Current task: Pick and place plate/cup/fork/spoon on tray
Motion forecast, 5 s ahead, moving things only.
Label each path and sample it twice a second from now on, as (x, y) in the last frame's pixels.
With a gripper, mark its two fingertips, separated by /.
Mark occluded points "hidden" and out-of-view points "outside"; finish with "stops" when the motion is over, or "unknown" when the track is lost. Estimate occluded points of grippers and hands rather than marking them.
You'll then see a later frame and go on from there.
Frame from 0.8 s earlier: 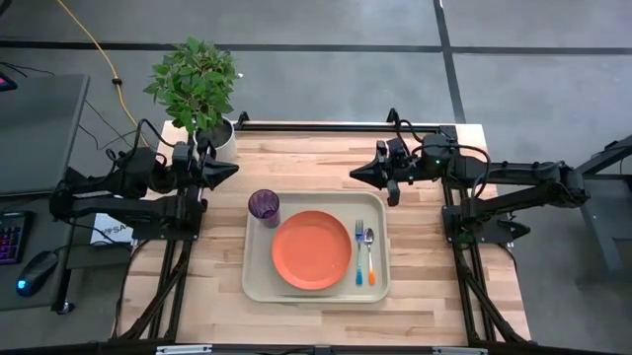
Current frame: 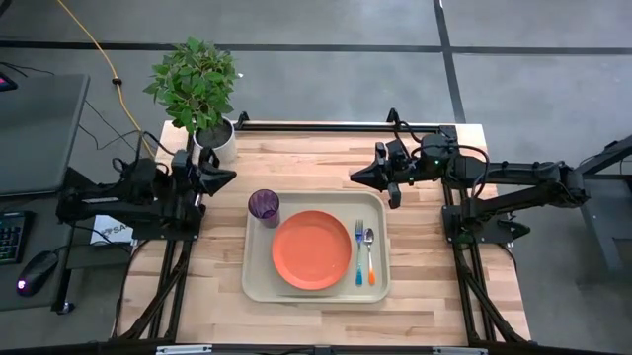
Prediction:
robot's left gripper: (235, 173)/(235, 173) (226, 190)/(226, 190) (232, 199)/(232, 199) (245, 207)/(245, 207) (248, 212)/(248, 212) stops
robot's right gripper: (351, 178)/(351, 178) (351, 178)/(351, 178) (351, 178)/(351, 178) (351, 179)/(351, 179) (375, 192)/(375, 192) (404, 191)/(404, 191) (398, 192)/(398, 192) stops

